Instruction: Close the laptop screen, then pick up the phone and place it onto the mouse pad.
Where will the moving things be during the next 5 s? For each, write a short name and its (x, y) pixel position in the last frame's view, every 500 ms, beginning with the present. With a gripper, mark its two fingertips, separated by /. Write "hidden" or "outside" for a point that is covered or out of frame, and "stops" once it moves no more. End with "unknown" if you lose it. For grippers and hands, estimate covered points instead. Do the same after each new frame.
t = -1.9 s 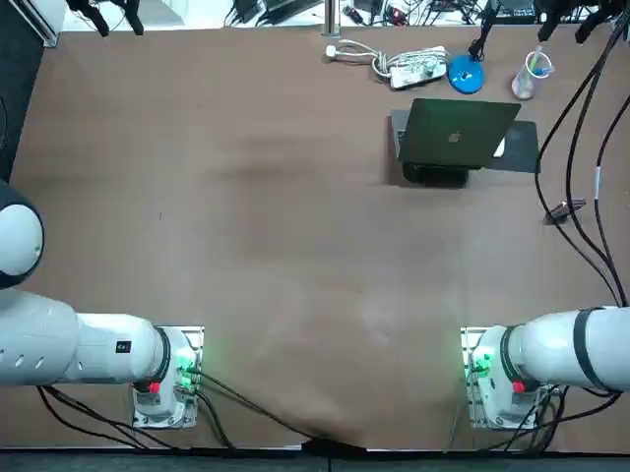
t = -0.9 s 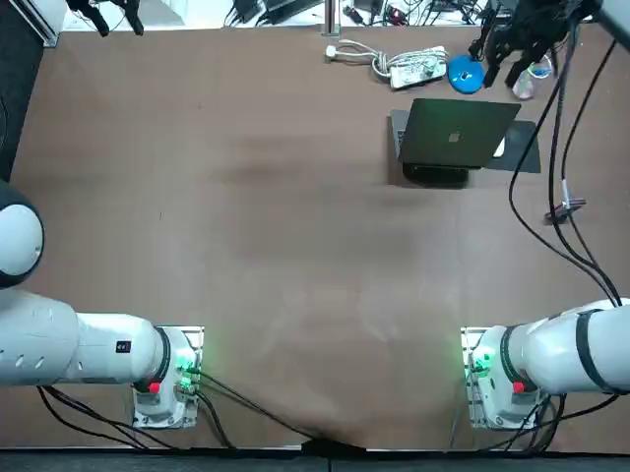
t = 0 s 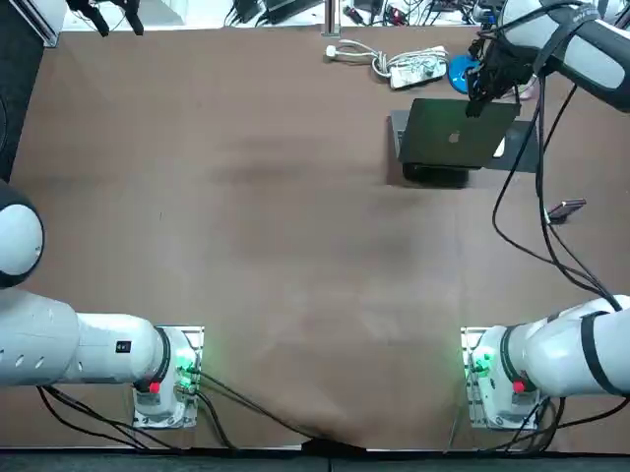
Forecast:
dark grey laptop: (454, 134) (452, 129) (449, 124) (442, 130) (437, 138) stops
right gripper: (470, 113)/(474, 115) (460, 110)/(464, 112) (451, 113)/(456, 115) (445, 117)/(450, 119) (442, 120)/(447, 122) (465, 109)/(470, 111) (496, 97)/(500, 99) (522, 103)/(526, 104) (544, 128)/(550, 127) (564, 141)/(570, 154) (571, 147)/(577, 177)

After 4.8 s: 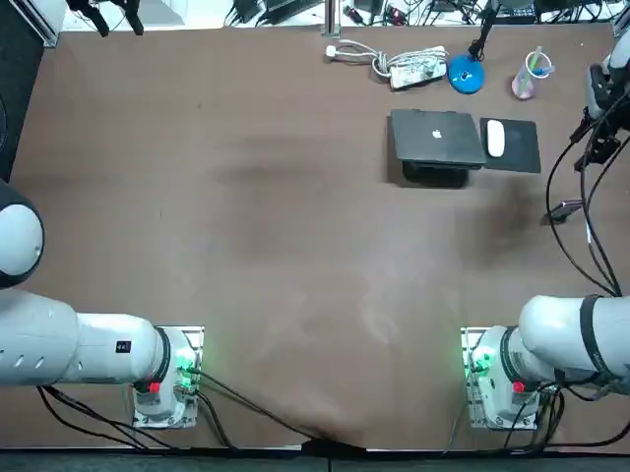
small smartphone: (567, 208) (567, 208) (567, 208) (567, 208) (567, 208) (567, 203) (565, 189) (549, 164) (532, 139) (521, 127) (518, 129)
right gripper: (573, 140)/(578, 168) (569, 155)/(576, 187) (568, 174)/(576, 202) (568, 191)/(575, 214) (566, 199)/(572, 212) (565, 196)/(571, 208) (563, 183)/(569, 194) (547, 158)/(553, 169) (531, 133)/(537, 144) (520, 120)/(526, 131) (516, 120)/(522, 133)

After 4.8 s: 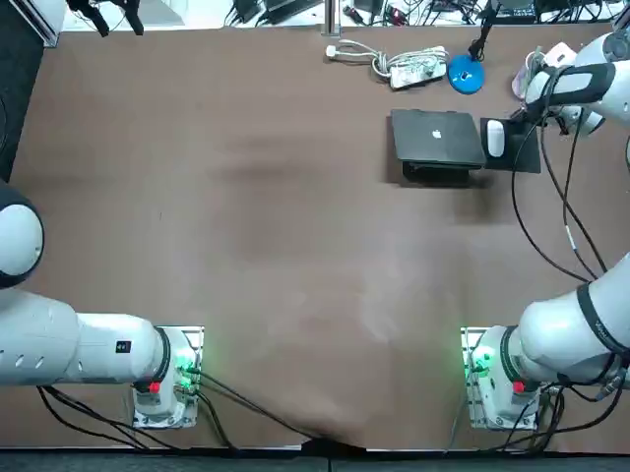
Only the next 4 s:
right gripper: (516, 120)/(522, 132) (516, 121)/(522, 135) (516, 121)/(523, 137) (518, 119)/(525, 139) (529, 104)/(533, 134) (537, 85)/(534, 106) (528, 68)/(538, 70) (521, 50)/(545, 43) (519, 40)/(549, 33)

